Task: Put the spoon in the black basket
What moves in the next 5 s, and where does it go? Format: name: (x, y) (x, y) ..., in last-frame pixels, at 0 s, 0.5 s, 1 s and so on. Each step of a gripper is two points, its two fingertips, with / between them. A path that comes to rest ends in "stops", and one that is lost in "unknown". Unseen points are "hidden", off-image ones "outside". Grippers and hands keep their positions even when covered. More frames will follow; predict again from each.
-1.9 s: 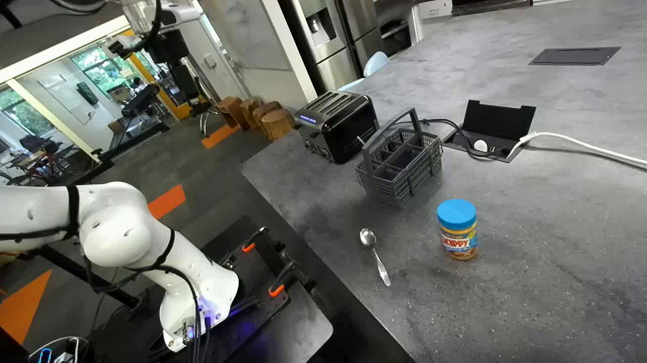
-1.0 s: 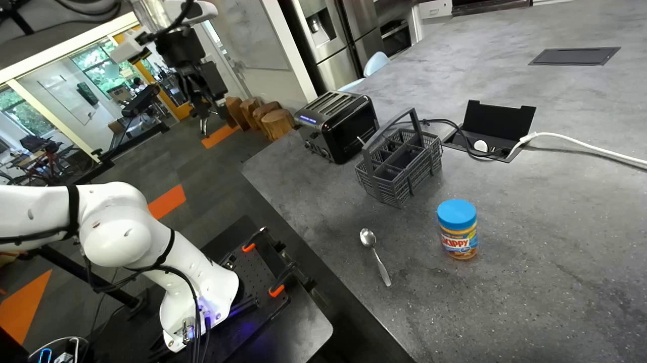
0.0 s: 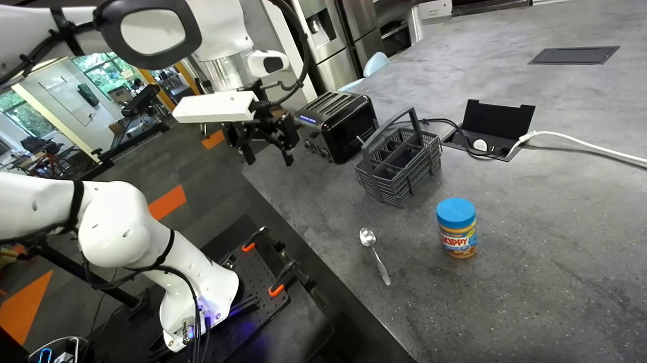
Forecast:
gripper: (291, 162)/(255, 162) (310, 179)/(271, 188) (346, 207)/(311, 228) (359, 223)/(325, 241) (361, 223)/(327, 242) (371, 231)/(339, 250) (381, 242)/(350, 260) (385, 238)/(355, 255) (389, 244)/(359, 259) (383, 252)/(370, 259) (380, 251)/(378, 253)

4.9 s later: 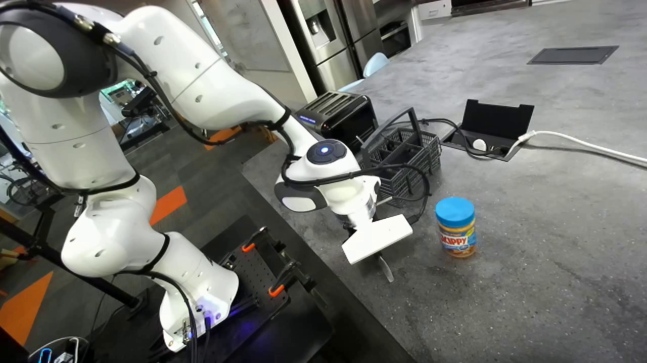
metal spoon: (375, 252) (373, 214) (371, 176) (369, 147) (370, 139) (372, 130) (376, 123) (383, 116) (383, 119) (380, 127) (380, 132)
gripper: (379, 254)/(377, 255) (386, 227)/(384, 228) (378, 175)/(376, 177) (376, 152)/(374, 153) (378, 150)/(376, 152) (355, 123)/(353, 125) (380, 116)/(378, 118) (392, 119)/(390, 120) (392, 123)/(390, 124) (384, 132)/(383, 133) (384, 136)/(383, 137)

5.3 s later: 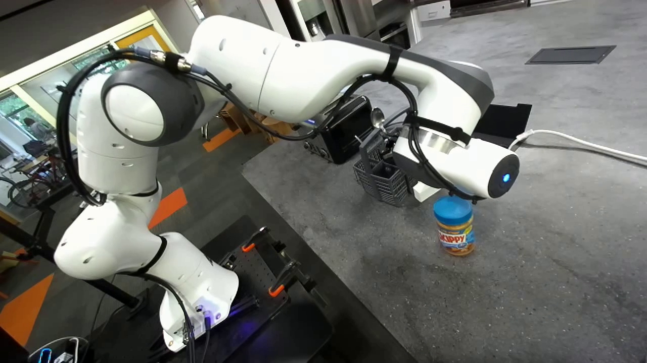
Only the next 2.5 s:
metal spoon: (382, 134) (386, 141) (389, 146) (387, 153) stops
gripper: (388, 138)/(386, 139) (391, 146)/(390, 147) (397, 144)/(390, 149) (407, 133)/(385, 148) (404, 96)/(378, 119) (372, 68)/(347, 94)

